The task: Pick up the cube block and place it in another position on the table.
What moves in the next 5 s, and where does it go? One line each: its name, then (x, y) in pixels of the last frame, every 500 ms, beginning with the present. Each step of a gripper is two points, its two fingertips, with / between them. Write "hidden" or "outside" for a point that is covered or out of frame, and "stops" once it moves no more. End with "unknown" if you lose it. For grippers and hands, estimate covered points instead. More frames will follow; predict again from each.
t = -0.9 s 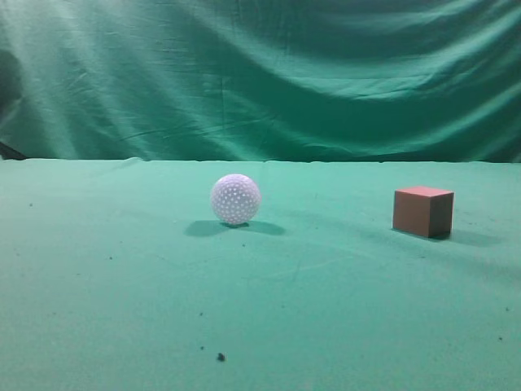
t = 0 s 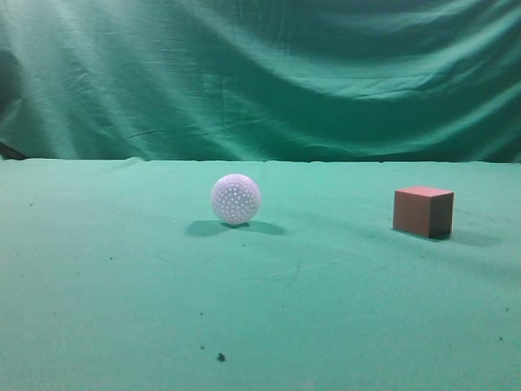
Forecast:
reddish-brown cube block: (423, 211) (423, 211) (423, 211) (423, 211) (423, 211) (423, 211) (436, 206) (434, 132) (422, 161) (414, 180) (412, 181)
black robot gripper: outside outside outside outside (444, 112)/(490, 115) (406, 182)/(471, 173) (427, 210)/(470, 196) (430, 136)/(460, 125) (415, 165)/(446, 157) (389, 158)/(443, 147) outside

